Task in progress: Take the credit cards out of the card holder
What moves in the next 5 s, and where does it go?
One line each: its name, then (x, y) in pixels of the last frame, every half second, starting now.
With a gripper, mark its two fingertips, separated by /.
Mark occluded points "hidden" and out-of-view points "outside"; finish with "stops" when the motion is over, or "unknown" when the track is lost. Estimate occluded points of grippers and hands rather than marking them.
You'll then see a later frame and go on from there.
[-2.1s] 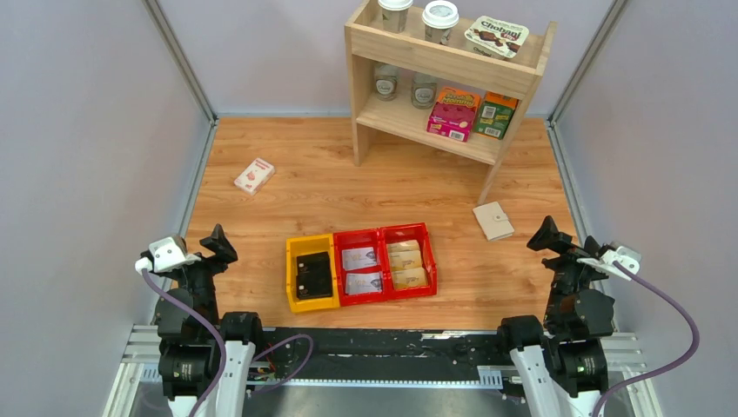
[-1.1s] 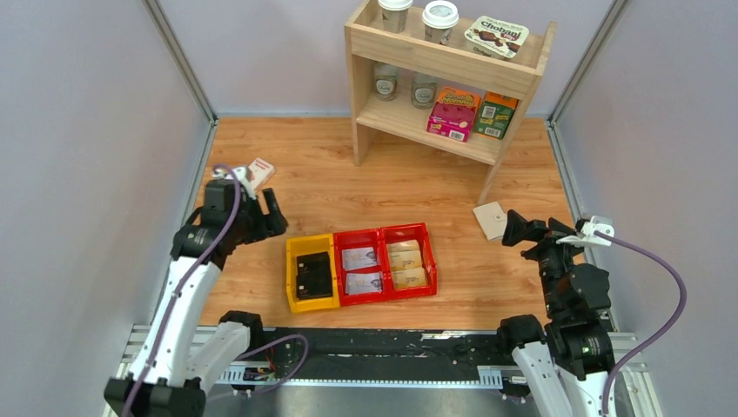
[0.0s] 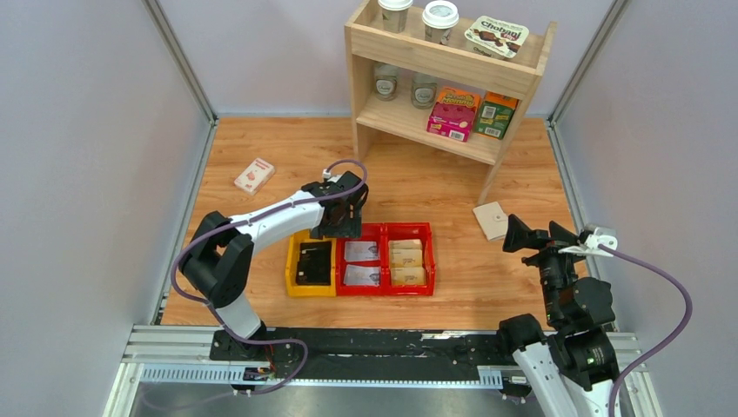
yellow and red joined bins: (360, 259) (361, 240) (359, 219) (363, 206) (372, 198) (379, 191) stops
robot's left gripper: (322, 236)/(350, 236) (324, 215)/(351, 212) (329, 196)/(352, 184) (334, 190)/(351, 172) (349, 184)/(362, 162) (334, 194)/(349, 171) (239, 185)/(271, 172) (216, 213)/(254, 206) (225, 217)/(263, 213) stops
robot's right gripper: (512, 215)/(549, 222) (512, 216)/(549, 222) (512, 216)/(549, 222) (512, 216)/(549, 222) (511, 216)/(548, 222) (504, 215)/(540, 221) (487, 219)/(521, 230) (492, 218)/(521, 239) (509, 212)/(528, 237) (512, 219)/(518, 231) (510, 220)/(512, 227)

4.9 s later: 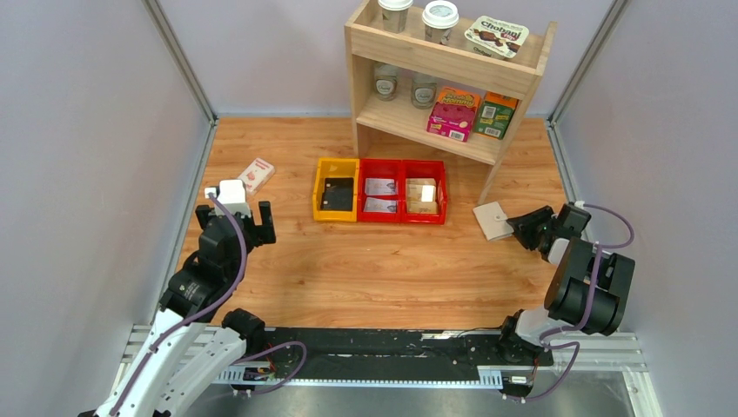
beige card holder: (494, 221) (487, 224) (457, 242) (400, 270) (392, 272) (386, 274) (376, 275) (375, 275) (373, 275) stops
robot's left gripper: (228, 217)/(266, 214) (230, 217)/(268, 215) (240, 217)/(276, 217) (276, 226)/(308, 225) (310, 260)/(337, 254) (319, 269)/(344, 260) (327, 274)/(352, 266) (339, 281)/(361, 275) (349, 276)/(369, 268) (357, 272)/(358, 272) (355, 268)/(355, 268)
robot's right gripper: (510, 219)/(513, 227) (508, 227)/(508, 227) (461, 238)/(461, 238) (406, 261)/(408, 263) (395, 253)/(421, 254) (382, 288)/(404, 282) (386, 272)/(404, 267) (384, 281)/(392, 279) (383, 283)/(388, 282) (382, 284)/(388, 283) (374, 270)/(382, 267)

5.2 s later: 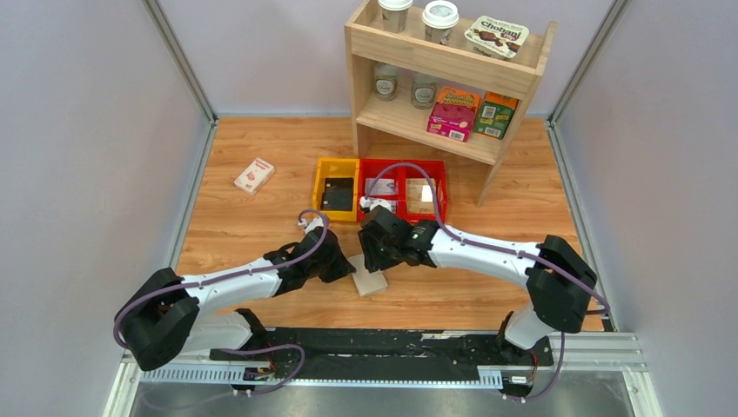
robot's left gripper: (353, 269)/(353, 269) (352, 269)/(352, 269) (349, 269)/(349, 269) (346, 268)/(346, 268) (347, 267)/(347, 267) (335, 253)/(357, 252) (334, 249)/(357, 246) (335, 258)/(356, 255) (350, 259)/(371, 256) (359, 251)/(380, 249) (376, 252)/(395, 251)
robot's right gripper: (368, 265)/(379, 261) (363, 272)/(375, 267) (369, 269)/(370, 268) (385, 267)/(397, 266) (386, 264)/(394, 263) (389, 266)/(389, 266) (369, 243)/(369, 243) (408, 252)/(408, 252) (423, 271)/(423, 271) stops

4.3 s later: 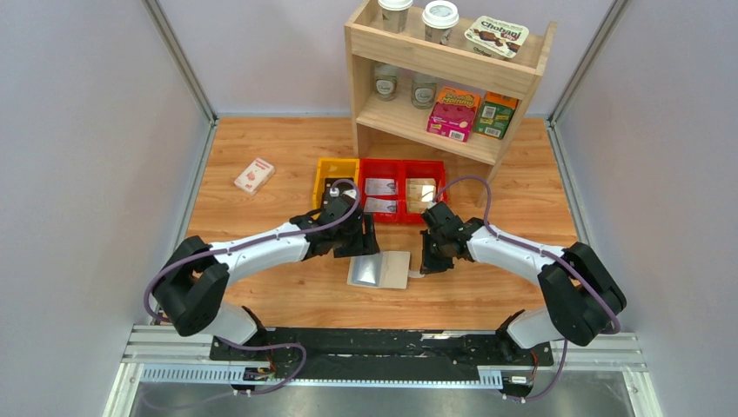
robot's left gripper: (356, 251)/(378, 249) (365, 251)/(386, 250) (389, 256)/(406, 254) (399, 267)/(415, 264) (381, 243)/(399, 240) (348, 253)/(363, 250) (357, 261)/(365, 260) (357, 268)/(359, 267) stops
robot's right gripper: (422, 271)/(422, 271) (421, 271)/(421, 271) (418, 271)/(421, 271) (420, 252)/(430, 253) (402, 250)/(406, 250) (381, 250)/(385, 251) (380, 261)/(385, 263) (377, 261)/(382, 263) (374, 254)/(376, 255) stops

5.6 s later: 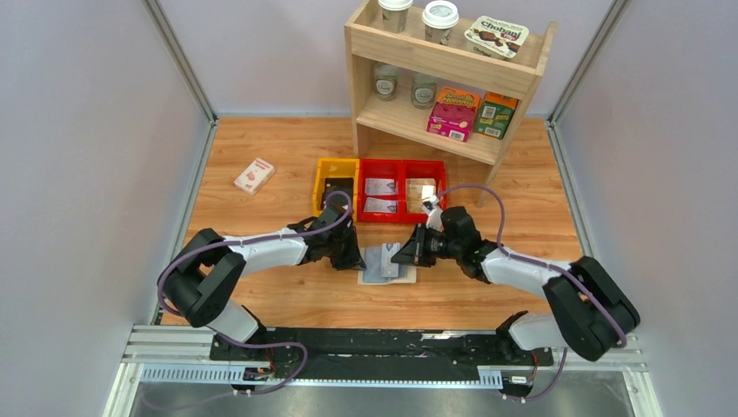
white credit card: (390, 260) (393, 238) (397, 215) (391, 215) (374, 213) (378, 227) (377, 215) (381, 187) (378, 187) (381, 195) (381, 195)
robot's left gripper: (365, 267)/(365, 267) (358, 235)/(374, 231) (373, 226)/(384, 222) (383, 218)/(383, 218) (365, 215)/(365, 215) (374, 234)/(374, 234) (345, 213)/(359, 217) (253, 200)/(285, 200) (239, 202)/(272, 201) (248, 201)/(283, 202) (267, 211)/(299, 213)
robot's right gripper: (392, 258)/(392, 258) (403, 233)/(403, 233) (399, 217)/(399, 217) (394, 218)/(394, 218) (401, 223)/(410, 221) (393, 238)/(396, 234) (390, 224)/(390, 224) (390, 189)/(390, 189) (370, 184)/(372, 184) (384, 188)/(404, 191) (356, 261)/(387, 250)

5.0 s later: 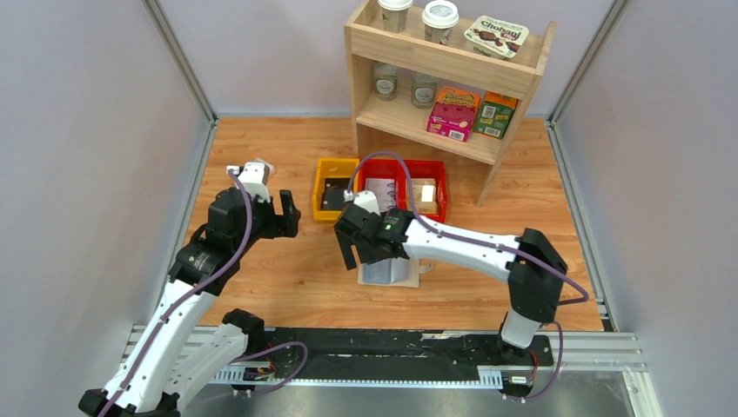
robot's left gripper: (266, 210)/(298, 212) (291, 239)/(315, 238) (311, 244)/(334, 243) (327, 243)/(345, 244) (340, 247)/(353, 248) (332, 248)/(346, 248) (342, 249)/(355, 249) (362, 252)/(369, 252) (376, 245)/(386, 245) (385, 244)/(395, 244) (391, 250)/(401, 250)
robot's right gripper: (355, 258)/(386, 248) (373, 272)/(396, 263) (387, 266)/(404, 259) (393, 260)/(406, 255) (383, 261)/(404, 254) (369, 268)/(393, 260) (381, 266)/(392, 263) (386, 268)/(395, 266) (386, 267)/(394, 267) (387, 267)/(395, 267) (388, 263)/(403, 262)

